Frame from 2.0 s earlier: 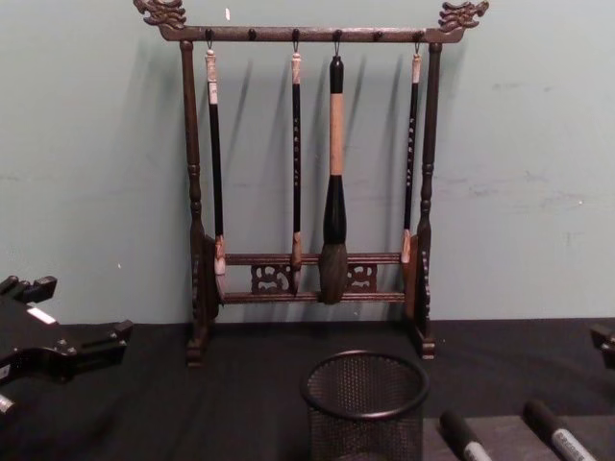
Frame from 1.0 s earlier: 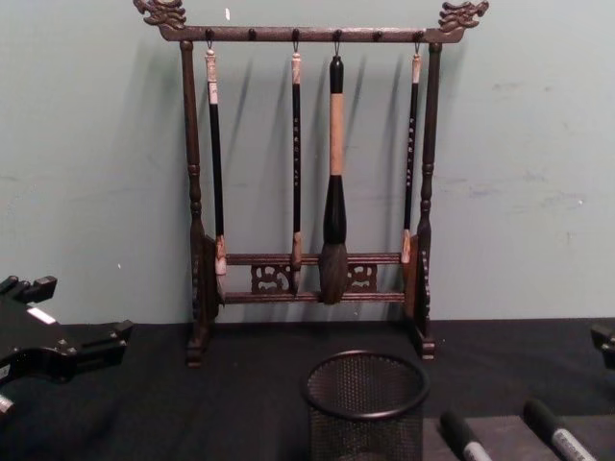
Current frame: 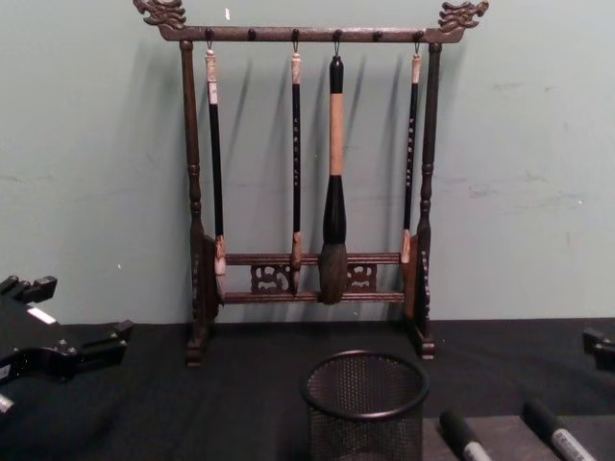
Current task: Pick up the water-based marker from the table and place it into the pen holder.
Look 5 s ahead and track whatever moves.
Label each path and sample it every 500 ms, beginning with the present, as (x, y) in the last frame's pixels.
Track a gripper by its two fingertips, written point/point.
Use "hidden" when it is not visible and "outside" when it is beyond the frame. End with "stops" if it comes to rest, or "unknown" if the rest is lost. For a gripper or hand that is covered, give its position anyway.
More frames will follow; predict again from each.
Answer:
black-capped marker with grey barrel: (581, 456) (581, 456) (581, 456) (581, 456) (581, 456) (581, 456) (581, 456) (578, 450) (576, 417) (574, 383) (540, 353)
robot's right gripper: (590, 340)/outside (548, 397)/(613, 365) (530, 429)/(593, 398) (527, 445)/(589, 415) (526, 449)/(588, 420) (528, 448)/(585, 422) (542, 441)/(571, 427) (551, 438)/(567, 430) (551, 418)/(567, 411) (548, 368)/(563, 361) (524, 334)/(539, 326)

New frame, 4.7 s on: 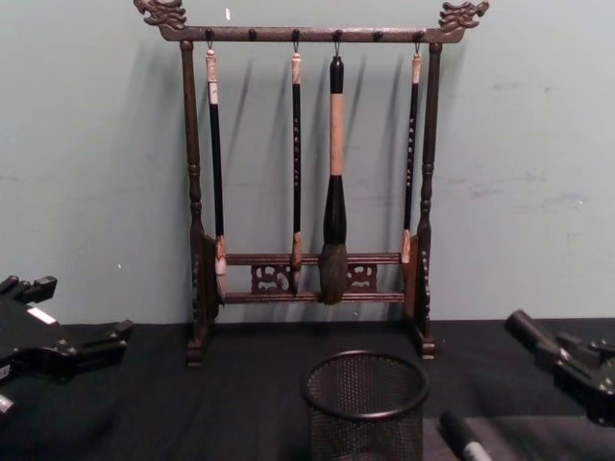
black-capped marker with grey barrel: (573, 370) (519, 342) (465, 315) (411, 298) (365, 299) (350, 303) (334, 308) (345, 364) (354, 409) stops
robot's right gripper: (543, 351)/(558, 344) (507, 310)/(522, 301) (439, 273)/(453, 265) (368, 272)/(383, 263) (327, 274)/(342, 265) (308, 281)/(323, 271) (300, 286)/(314, 275) (290, 291)/(320, 270) (278, 301)/(334, 262) (277, 302)/(336, 261) (320, 300)/(380, 262)

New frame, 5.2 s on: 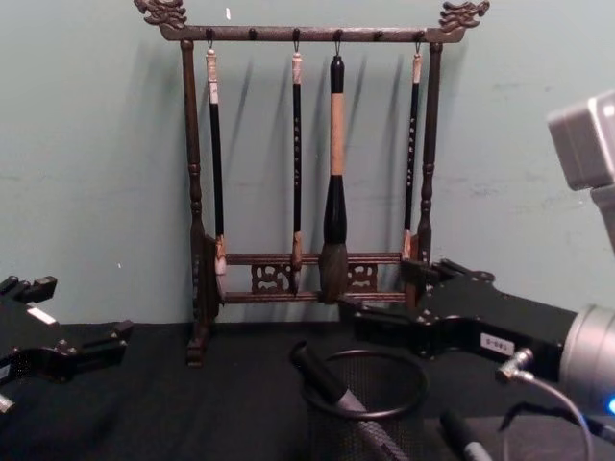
black-capped marker with grey barrel: (482, 459) (482, 459) (482, 459) (482, 459) (482, 459) (482, 459) (482, 459) (482, 459) (484, 459) (489, 452) (491, 418)
robot's right gripper: (343, 307)/(404, 269) (404, 308)/(470, 276) (440, 333)/(510, 305) (454, 388)/(525, 362) (447, 425)/(516, 398) (443, 445)/(510, 416) (436, 454)/(503, 422) (435, 455)/(501, 423) (445, 449)/(490, 427) (462, 442)/(479, 434) (461, 429)/(478, 421)

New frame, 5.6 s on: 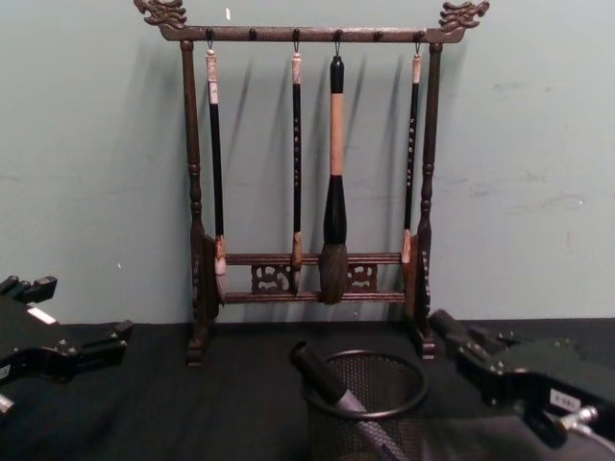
black-capped marker with grey barrel: (494, 376) (475, 345) (456, 314) (432, 286) (403, 288) (379, 296) (366, 300) (355, 303) (350, 303) (347, 305) (352, 371)
robot's right gripper: (455, 345)/(471, 339) (452, 297)/(468, 292) (437, 276)/(454, 271) (392, 251)/(409, 245) (361, 254)/(377, 247) (336, 263)/(352, 256) (318, 271)/(334, 263) (314, 272)/(330, 264) (309, 272)/(325, 264) (306, 274)/(323, 266) (301, 274)/(326, 262)

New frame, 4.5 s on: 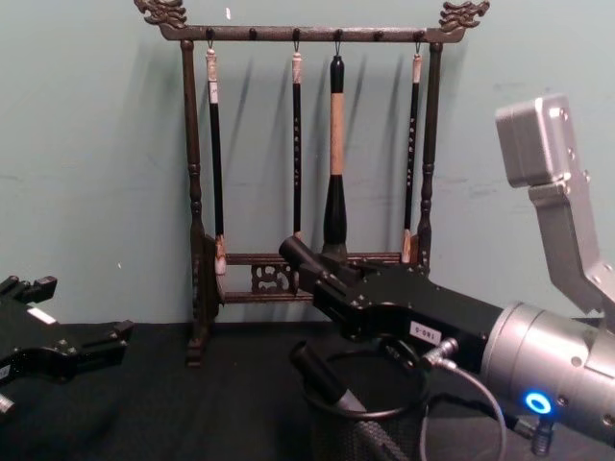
black-capped marker with grey barrel: (347, 305) (352, 371) (350, 403) stops
robot's right gripper: (306, 274)/(323, 266) (301, 274)/(326, 262) (285, 281)/(339, 256) (285, 285)/(349, 254) (334, 281)/(399, 255) (394, 292)/(461, 270) (442, 319)/(512, 297) (457, 352)/(527, 329) (457, 362)/(527, 339) stops

